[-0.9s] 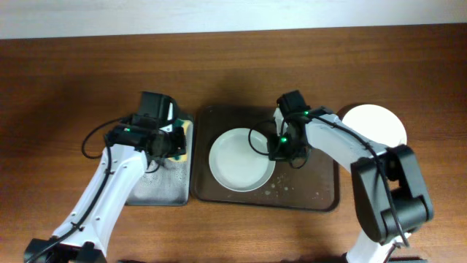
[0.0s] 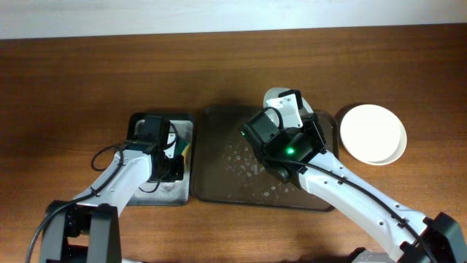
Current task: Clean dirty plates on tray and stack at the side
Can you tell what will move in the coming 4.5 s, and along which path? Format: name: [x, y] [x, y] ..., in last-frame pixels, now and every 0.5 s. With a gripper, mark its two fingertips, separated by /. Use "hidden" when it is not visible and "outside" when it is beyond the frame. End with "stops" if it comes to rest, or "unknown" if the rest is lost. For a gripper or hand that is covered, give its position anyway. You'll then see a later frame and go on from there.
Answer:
white plate: [290, 116] [295, 115] [315, 113] [348, 122] [374, 132] stops
robot's left gripper: [174, 175]/[175, 175] [159, 145]/[188, 144] [154, 156]/[187, 155] [153, 162]/[187, 161] [137, 157]/[173, 149] [119, 182]/[159, 176] [117, 183]/[157, 178] [117, 183]/[157, 178] [117, 183]/[157, 178] [119, 164]/[158, 163]
robot's right gripper: [315, 116]/[315, 116] [315, 117]/[315, 117] [315, 117]/[315, 117] [414, 150]/[414, 150] [309, 147]/[341, 151] [342, 169]/[385, 166] [358, 167]/[406, 164] [327, 159]/[365, 155] stops

